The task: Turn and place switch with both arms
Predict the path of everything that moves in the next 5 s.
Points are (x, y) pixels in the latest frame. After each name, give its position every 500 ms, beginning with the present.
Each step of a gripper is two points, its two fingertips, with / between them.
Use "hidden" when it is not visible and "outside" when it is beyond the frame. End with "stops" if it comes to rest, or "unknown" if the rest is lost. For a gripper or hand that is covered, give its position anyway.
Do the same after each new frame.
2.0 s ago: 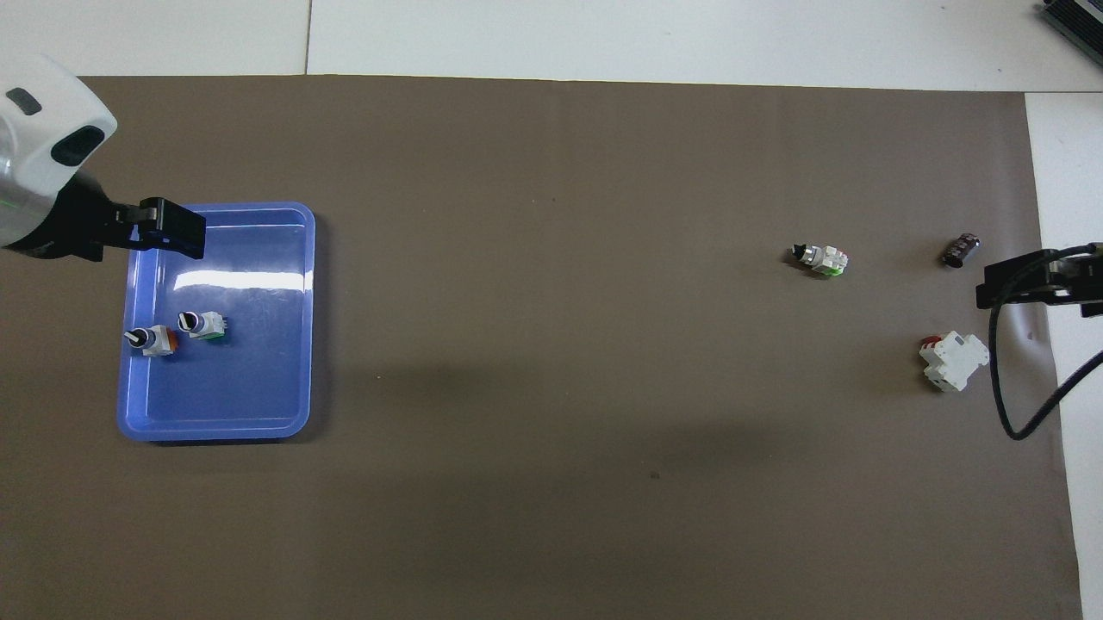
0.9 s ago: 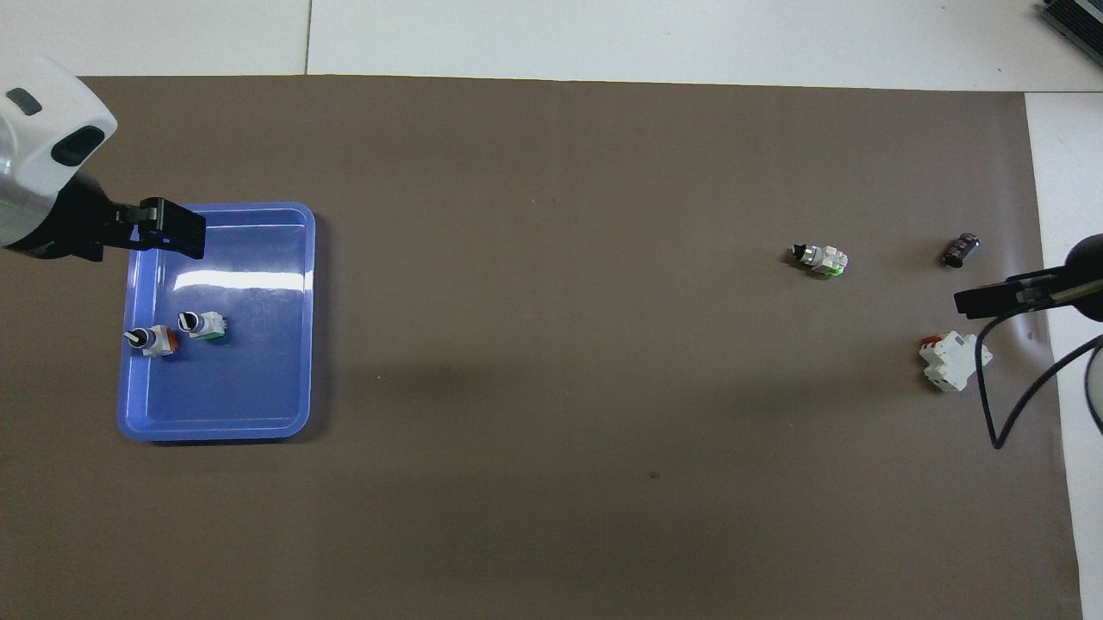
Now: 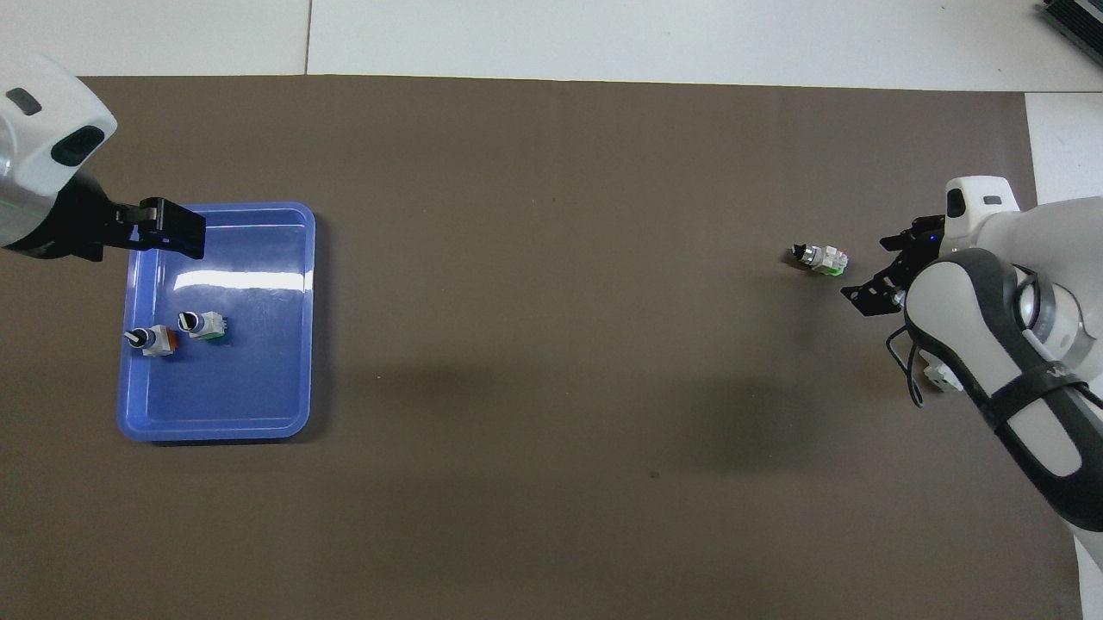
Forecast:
white selector switch with black knob: (820, 258) (820, 258) (820, 258) (822, 258) (794, 253) (655, 245) (545, 230) (479, 257) (453, 269) stops
robot's left gripper: (194, 247)/(98, 250) (194, 247)/(98, 250) (194, 247)/(98, 250) (194, 247)/(98, 250) (194, 247)/(98, 250) (194, 247)/(98, 250) (205, 256)/(108, 256) (236, 263)/(141, 262) (294, 258)/(223, 279) (341, 239)/(310, 279) (362, 239)/(336, 283)
robot's right gripper: (881, 245)/(845, 291) (855, 244)/(821, 289) (839, 247)/(806, 291) (827, 255)/(808, 280) (797, 249)/(790, 269) (661, 240)/(656, 264) (553, 218)/(544, 247) (480, 246)/(470, 279) (465, 258)/(455, 290) stops

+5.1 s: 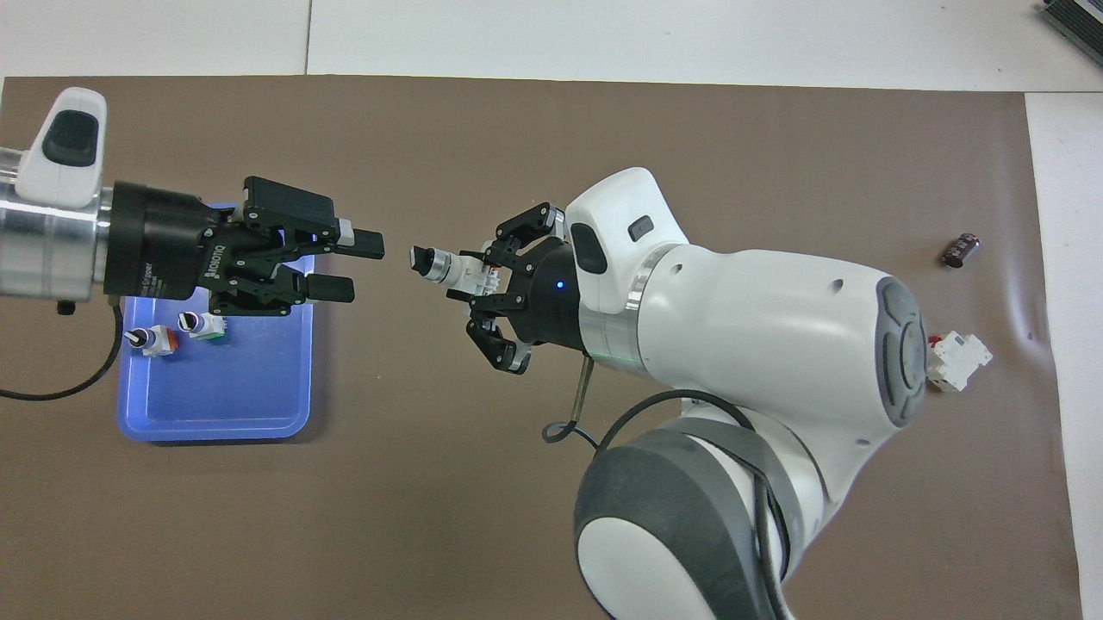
robot's left gripper: (376, 245)/(349, 287) (439, 247)/(409, 287) (436, 258)/(417, 282) (433, 265)/(422, 279) (431, 269)/(426, 276) (432, 271)/(427, 278) (434, 265)/(429, 274) (432, 263)/(429, 274) (425, 266)/(424, 279) (420, 262)/(423, 273) (415, 261)/(420, 271)

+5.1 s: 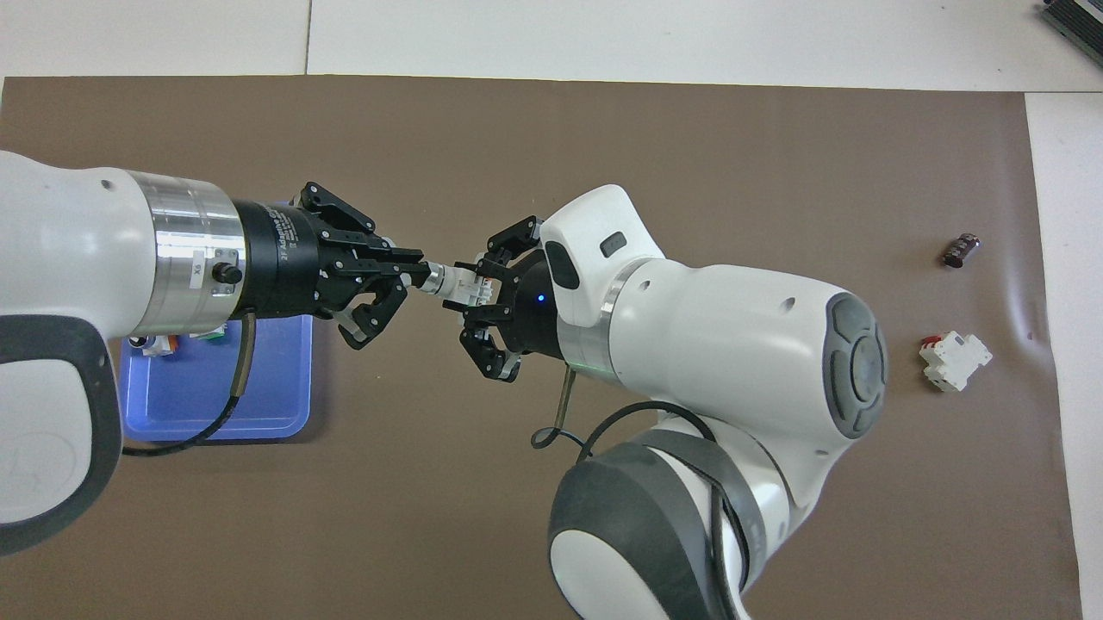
white selector switch with black knob: (452, 282) (437, 269) (411, 260) (335, 269) (253, 283) (235, 293) (231, 299) (243, 302) (252, 305) stops
robot's left gripper: (415, 260)/(420, 270) (415, 258)/(420, 268) (383, 246)/(387, 255) (307, 252)/(309, 262) (221, 272)/(220, 282) (208, 285)/(204, 292) (217, 297)/(212, 303) (224, 260)/(199, 283) (245, 208)/(194, 234) (222, 211)/(158, 220) (152, 257)/(73, 259)
robot's right gripper: (460, 269)/(451, 301) (460, 268)/(450, 300) (492, 231)/(455, 321) (695, 169)/(650, 240) (795, 162)/(733, 218) (875, 174)/(793, 200) (1005, 198)/(911, 202) (1098, 265)/(1001, 258) (1082, 295)/(989, 281) (1079, 302)/(986, 287) (1075, 300)/(978, 289)

